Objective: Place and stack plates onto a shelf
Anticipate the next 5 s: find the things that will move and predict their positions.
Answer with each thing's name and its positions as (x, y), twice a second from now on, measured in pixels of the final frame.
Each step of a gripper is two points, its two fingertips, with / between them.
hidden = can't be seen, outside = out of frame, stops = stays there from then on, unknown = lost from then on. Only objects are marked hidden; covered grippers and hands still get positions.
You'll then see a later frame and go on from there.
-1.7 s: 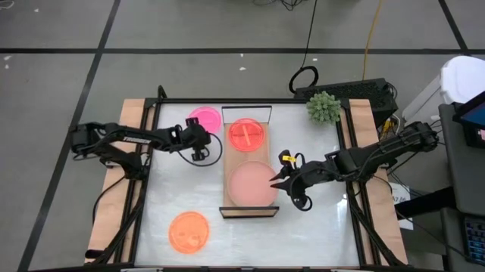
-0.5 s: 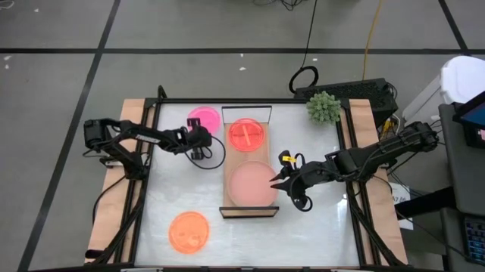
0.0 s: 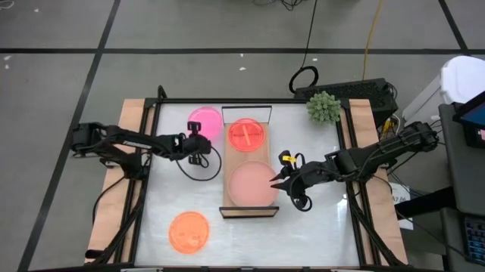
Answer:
translucent pink plate: (205, 124) (205, 125) (210, 132) (220, 140) (227, 148) (229, 150) (231, 153) (232, 155) (233, 156) (233, 153) (235, 146)
robot's left gripper: (204, 138)/(204, 138) (200, 139)/(200, 140) (203, 150)/(203, 150) (209, 154)/(209, 154) (215, 160)/(215, 160) (216, 161)/(216, 161) (217, 162)/(216, 162) (218, 165)/(218, 165) (218, 165)/(218, 165) (222, 160)/(221, 162) (225, 152)/(223, 161)
robot's right gripper: (271, 185)/(269, 181) (271, 185)/(269, 180) (267, 181)/(266, 177) (252, 172)/(251, 168) (251, 160)/(250, 157) (252, 160)/(250, 157) (251, 166)/(249, 163) (250, 159)/(248, 156) stops

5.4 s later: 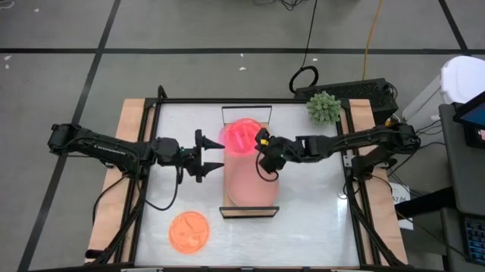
translucent pink plate: (238, 139) (245, 136) stops
robot's left gripper: (225, 147)/(224, 164) (222, 150)/(221, 168) (220, 154)/(219, 172) (220, 155)/(219, 173) (220, 155)/(219, 173) (220, 156)/(219, 174) (220, 156)/(218, 174) (219, 157)/(218, 175) (217, 165)/(215, 183) (209, 180)/(204, 198) (195, 203)/(189, 220)
robot's right gripper: (254, 148)/(254, 148) (259, 145)/(259, 145) (260, 143)/(260, 143) (261, 139)/(261, 139) (261, 140)/(260, 139) (261, 141)/(260, 137) (262, 140)/(260, 135) (263, 138)/(261, 131) (264, 137)/(263, 128) (271, 147)/(271, 137) (275, 160)/(275, 151)

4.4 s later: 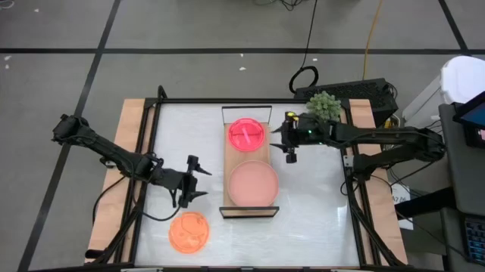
robot's left gripper: (212, 175)/(208, 193) (198, 200)/(191, 217) (178, 209)/(177, 222) (168, 214)/(171, 221) (171, 218)/(174, 225) (173, 219)/(177, 224) (175, 218)/(178, 224) (176, 221)/(179, 226) stops
robot's right gripper: (269, 142)/(269, 132) (275, 158)/(275, 149) (277, 165)/(276, 156) stops

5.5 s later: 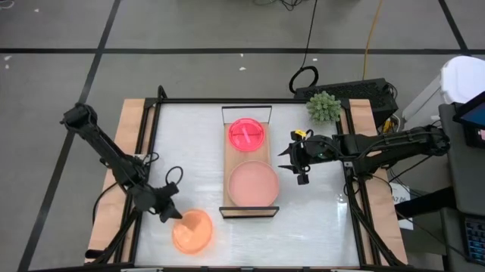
translucent orange plate: (192, 231) (194, 220) (204, 200) (210, 180) (214, 156) (217, 140) (225, 132) (233, 130) (236, 130) stops
robot's left gripper: (181, 218)/(181, 219) (186, 207)/(186, 207) (195, 187)/(195, 187) (200, 170)/(200, 170) (201, 146)/(202, 146) (203, 132)/(203, 132) (212, 128)/(212, 128) (219, 129)/(219, 129) stops

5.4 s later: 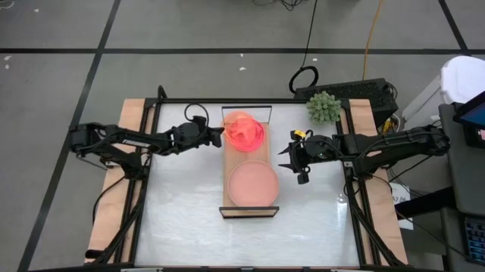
robot's left gripper: (224, 129)/(224, 129) (225, 129)/(225, 129) (224, 128)/(225, 129) (223, 126)/(224, 126) (222, 122)/(223, 123) (230, 122)/(231, 122) (235, 126)/(236, 126) (227, 137)/(228, 138) (211, 147)/(211, 147) (208, 154)/(208, 154) (204, 159)/(204, 159)
robot's right gripper: (278, 164)/(277, 155) (278, 164)/(277, 155) (278, 164)/(277, 155) (277, 164)/(276, 155) (277, 164)/(276, 155) (277, 164)/(276, 155) (278, 165)/(277, 156) (276, 163)/(275, 154) (277, 160)/(277, 160) (284, 158)/(284, 158) (289, 161)/(289, 161)

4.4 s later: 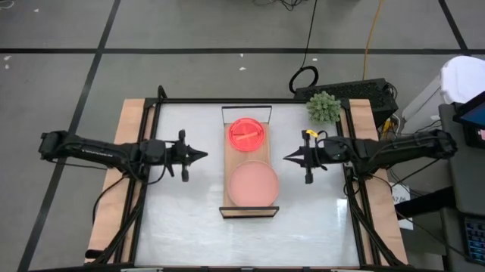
robot's left gripper: (208, 154)/(208, 154) (205, 158)/(205, 158) (204, 161)/(204, 161) (202, 159)/(202, 159) (200, 158)/(200, 158) (199, 159)/(199, 159) (197, 159)/(197, 159) (193, 158)/(193, 158) stops
robot's right gripper: (283, 158)/(283, 158) (287, 161)/(287, 161) (292, 162)/(292, 162) (296, 163)/(296, 163) (299, 162)/(299, 162) (302, 160)/(302, 160) stops

